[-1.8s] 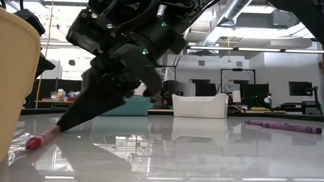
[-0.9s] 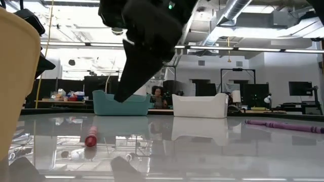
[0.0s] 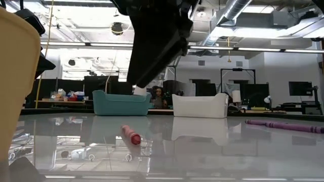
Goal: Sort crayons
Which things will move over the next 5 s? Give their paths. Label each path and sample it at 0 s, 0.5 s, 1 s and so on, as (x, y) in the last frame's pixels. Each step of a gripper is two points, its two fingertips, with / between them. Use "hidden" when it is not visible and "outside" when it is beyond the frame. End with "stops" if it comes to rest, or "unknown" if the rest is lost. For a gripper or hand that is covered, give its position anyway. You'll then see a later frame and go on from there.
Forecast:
red crayon: (131, 134) (148, 133) (163, 133) (176, 133) (182, 131) (137, 94) (104, 61) (113, 65) hidden hidden hidden
robot's right gripper: (134, 79)/(141, 82) (146, 99)/(156, 99) (150, 104)/(161, 103) (163, 137)/(173, 133) (166, 137)/(167, 136) (132, 108)/(132, 108) (91, 53)/(91, 53) (107, 57)/(107, 57) (120, 69)/(120, 69) (126, 74)/(127, 75) (123, 74)/(125, 75)

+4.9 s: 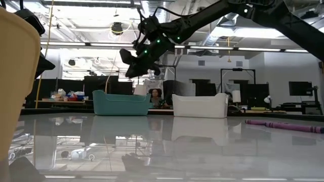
purple crayon: (266, 123) (266, 123) (266, 123) (266, 123) (266, 124) (265, 124) (263, 125) (289, 128) (299, 129) stops
purple crayon: (296, 127) (296, 127) (296, 127) (296, 127) (296, 128) (297, 129) (297, 130) (314, 131) (320, 132) stops
robot's right gripper: (126, 76)/(129, 77) (157, 77)/(159, 77) (207, 64)/(207, 63) (259, 95)/(262, 95) (249, 121)/(254, 120) (252, 128)/(255, 126) (235, 95)/(232, 95) (261, 136)/(252, 131) (265, 89)/(256, 88) (304, 112)/(289, 107) (316, 137)/(298, 129)

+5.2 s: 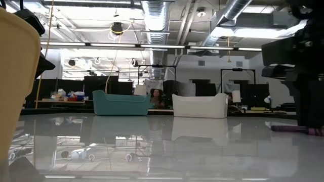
purple crayon: (297, 129) (277, 115) (290, 65) hidden hidden hidden hidden hidden hidden hidden hidden
robot's right gripper: (311, 137)/(301, 133) (282, 120)/(282, 120) (310, 59)/(309, 59) outside outside outside outside outside outside outside outside

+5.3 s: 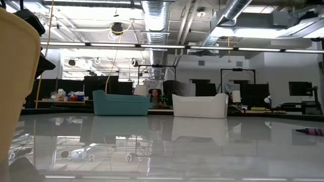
robot's right gripper: outside (319, 38)/(312, 41) (307, 50)/(302, 52) (309, 54)/(304, 56) (316, 60)/(312, 61) outside outside outside (310, 110)/(307, 113) (310, 109)/(307, 112) outside/(323, 54)

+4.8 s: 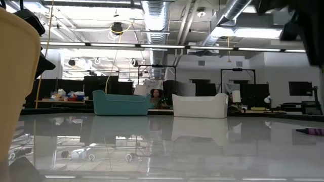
robot's right gripper: (320, 62)/(313, 69) outside (312, 60)/(304, 64) (284, 62)/(281, 65) (271, 66)/(270, 67) (262, 66)/(262, 67) (265, 69)/(265, 69) (269, 70)/(269, 71) (278, 70)/(278, 72) (296, 84)/(295, 84) (316, 96)/(311, 97)

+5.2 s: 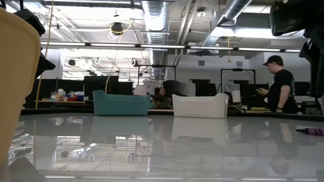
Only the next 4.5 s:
robot's right gripper: (321, 93)/(315, 95) (322, 91)/(313, 95) (316, 90)/(309, 94) (311, 90)/(305, 94) (312, 90)/(305, 94) (310, 90)/(304, 93) (304, 91)/(298, 94) (290, 93)/(286, 95) (283, 95)/(280, 95) (283, 96)/(279, 95)

